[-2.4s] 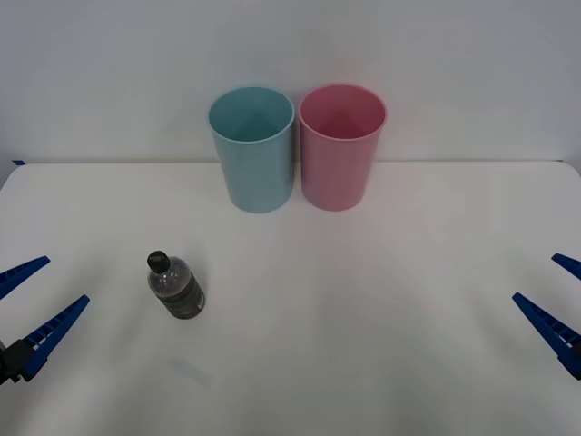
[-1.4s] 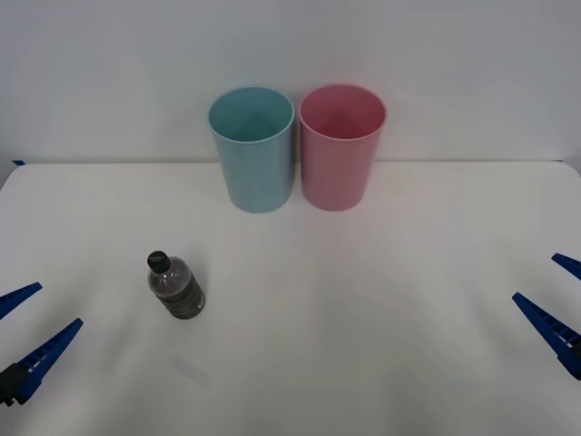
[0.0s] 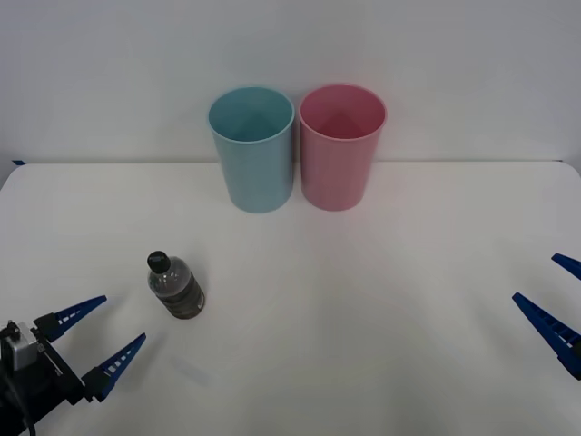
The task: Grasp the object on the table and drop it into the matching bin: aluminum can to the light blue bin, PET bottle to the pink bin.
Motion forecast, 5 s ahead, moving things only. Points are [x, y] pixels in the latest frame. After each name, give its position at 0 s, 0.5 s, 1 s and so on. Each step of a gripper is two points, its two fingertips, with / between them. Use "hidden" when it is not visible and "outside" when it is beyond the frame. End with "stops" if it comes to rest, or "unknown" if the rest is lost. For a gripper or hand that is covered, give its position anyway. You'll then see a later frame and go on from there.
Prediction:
plastic bottle with black cap: [176, 286] [176, 286] [176, 286] [176, 286] [176, 285] [169, 283] [149, 266] [126, 232] [101, 184] [113, 133] [178, 85]
robot's left gripper: [139, 336]/[103, 302] [173, 323]/[136, 291] [188, 309]/[151, 278] [201, 298]/[165, 268] [195, 288]/[176, 272] [185, 280]/[178, 275] [166, 264]/[159, 259] [143, 229]/[136, 225] [123, 178]/[115, 175] [136, 130]/[129, 126] [196, 81]/[189, 78]

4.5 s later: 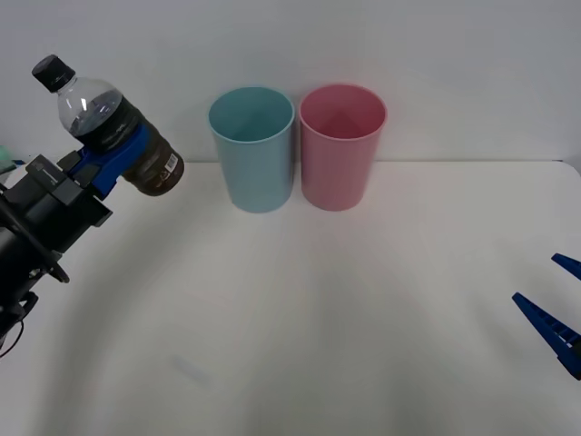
plastic bottle with black cap: [114, 130] [182, 82] [237, 63] [290, 46] [341, 31] [350, 31] [341, 122] [339, 141] [340, 154] stops
robot's left gripper: [139, 126]/[132, 123] [201, 79]/[194, 76] [265, 60]/[257, 56] [320, 42]/[311, 38] [356, 35]/[345, 31] [363, 34]/[352, 30] [376, 40]/[337, 27] [379, 41]/[324, 23] [340, 54]/[288, 36] [272, 78]/[225, 57] [179, 112]/[133, 86]

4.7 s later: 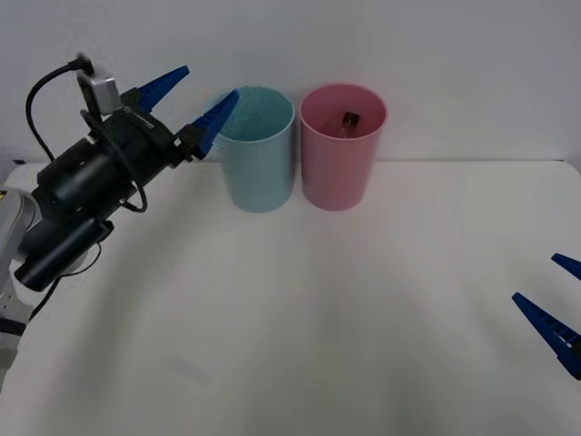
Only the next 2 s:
robot's left gripper: [230, 94]/[185, 71] [138, 132]/[92, 103] [76, 199]/[27, 162] [30, 259]/outside [17, 304]/outside

